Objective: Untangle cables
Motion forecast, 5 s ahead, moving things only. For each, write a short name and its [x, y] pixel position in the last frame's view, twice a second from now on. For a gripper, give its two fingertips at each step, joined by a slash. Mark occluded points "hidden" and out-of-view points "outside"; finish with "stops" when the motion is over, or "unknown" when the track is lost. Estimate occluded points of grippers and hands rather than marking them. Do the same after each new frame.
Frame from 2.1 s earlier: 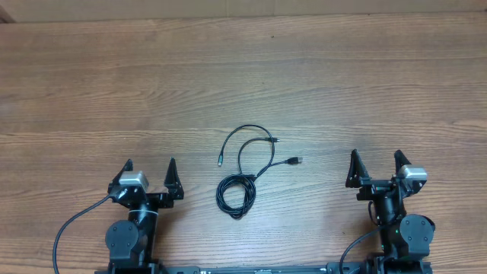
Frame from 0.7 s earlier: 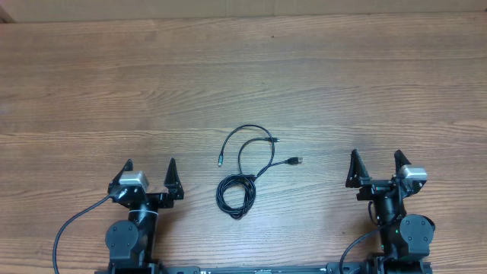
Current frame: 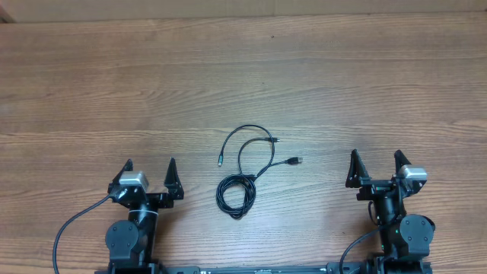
robot's left gripper: [133, 161]/[172, 160] [133, 161]/[172, 160] [133, 161]/[172, 160] [130, 162]/[169, 159] [135, 161]/[174, 160] [137, 158]/[178, 161] [158, 142]/[195, 146] [190, 154]/[217, 149] [221, 179]/[248, 172] [236, 188]/[262, 183] [247, 186]/[258, 184]

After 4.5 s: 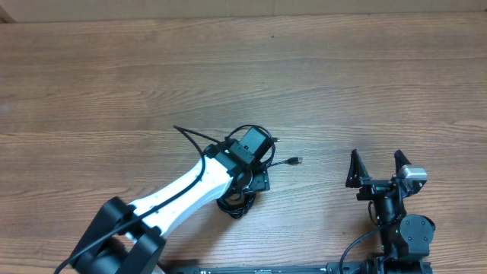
black tangled cable bundle: [243, 178] [248, 170] [251, 163] [245, 155] [243, 151] [243, 151] [244, 151] [243, 152] stops
robot's left gripper: [236, 188]/[262, 183] [247, 186]/[258, 184] [256, 164]/[257, 164] [246, 146]/[268, 119] [227, 121]/[251, 146] [221, 135]/[236, 161] [235, 152]/[242, 165] [233, 156]/[233, 156] [220, 169]/[250, 155] [237, 104]/[260, 132] [245, 139]/[248, 169]

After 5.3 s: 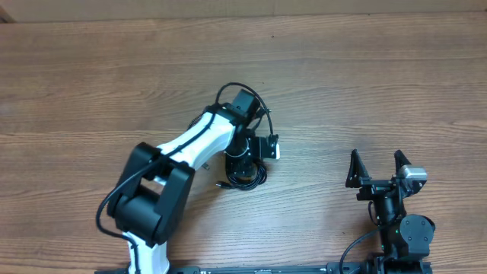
black tangled cable bundle: [240, 152] [240, 149] [240, 154] [250, 160] [250, 160] [250, 161] [249, 162] [239, 154] [246, 154] stops
robot's left gripper: [249, 152]/[249, 175] [248, 150]/[248, 151] [225, 138]/[236, 133] [209, 136]/[238, 124] [225, 135]/[244, 127] [236, 132]/[239, 131] [237, 133]/[237, 132] [234, 123]/[235, 123] [244, 123]/[253, 118] [219, 128]/[241, 118] [246, 118]/[263, 111]
robot's right gripper: [356, 152]/[395, 152] [356, 152]/[395, 152] [356, 152]/[395, 152] [356, 152]/[395, 152] [356, 152]/[395, 152] [356, 152]/[395, 152] [356, 152]/[395, 152] [356, 152]/[395, 152] [331, 165]/[345, 161] [317, 173]/[328, 178] [320, 158]/[336, 167]

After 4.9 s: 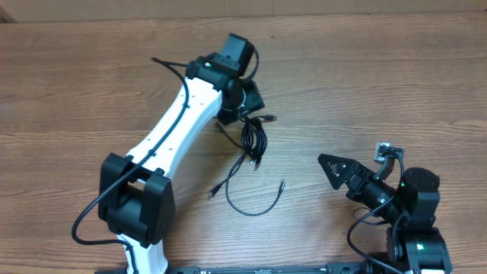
black tangled cable bundle: [250, 155] [248, 155] [246, 155] [244, 155] [242, 155] [240, 155] [240, 155] [241, 155] [242, 156] [252, 153] [265, 148]
robot's left gripper: [240, 116]/[259, 106] [249, 136]/[254, 135] [231, 123]/[250, 118] [227, 125]/[243, 123] [238, 130]/[246, 129] [231, 127]/[244, 127] [230, 129]/[241, 130] [229, 132]/[238, 132] [232, 134]/[233, 134] [245, 126]/[245, 126] [264, 125]/[265, 125]
robot's right gripper: [321, 158]/[337, 165] [317, 161]/[333, 171] [315, 163]/[331, 176] [314, 164]/[330, 178] [317, 164]/[333, 178] [316, 166]/[333, 182] [315, 169]/[332, 186] [315, 169]/[331, 186] [316, 172]/[330, 185] [310, 167]/[320, 180] [284, 162]/[294, 179]

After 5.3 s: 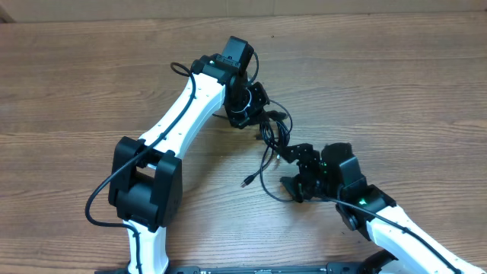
black tangled cable bundle: [272, 143] [276, 145] [279, 129] [274, 127] [270, 126] [267, 126] [267, 127] [273, 129] [281, 130] [288, 130] [296, 134]
robot's left gripper: [269, 120]/[269, 120] [274, 121]/[274, 120] [281, 98]/[281, 98] [257, 90]/[257, 89] [261, 98]/[261, 98] [267, 104]/[267, 104] [262, 102]/[262, 102] [273, 111]/[273, 111] [275, 118]/[275, 118] [290, 128]/[290, 128] [295, 130]/[295, 130]
robot's right gripper: [276, 151]/[281, 177] [281, 137]/[276, 162] [276, 156]/[276, 170] [278, 154]/[283, 168] [260, 134]/[260, 163] [278, 121]/[270, 149] [273, 128]/[267, 156] [272, 130]/[267, 158] [281, 126]/[274, 154] [292, 125]/[285, 150] [293, 128]/[293, 129]

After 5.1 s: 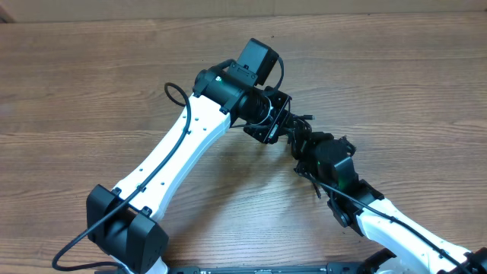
black tangled cable bundle: [298, 135] [293, 142] [301, 156] [300, 153] [298, 150] [296, 152] [298, 154] [301, 152] [301, 149] [304, 154] [309, 158]
robot's left gripper: [294, 129]/[294, 129] [222, 94]/[222, 94] [180, 93]/[189, 85] [234, 105]/[261, 97] [256, 143]/[285, 145] [280, 155]/[280, 155] [229, 104]/[229, 104] [183, 114]/[197, 103] [237, 120]/[263, 108] [286, 136]/[310, 143] [300, 146]/[320, 158]
robot's right gripper: [294, 129]/[294, 129] [299, 148]/[299, 148] [309, 146]/[309, 146] [309, 136]/[309, 136] [309, 137]/[309, 137] [305, 142]/[305, 142] [323, 156]/[324, 156] [326, 149]/[326, 149] [323, 136]/[323, 136] [322, 147]/[322, 147] [325, 149]/[325, 149]

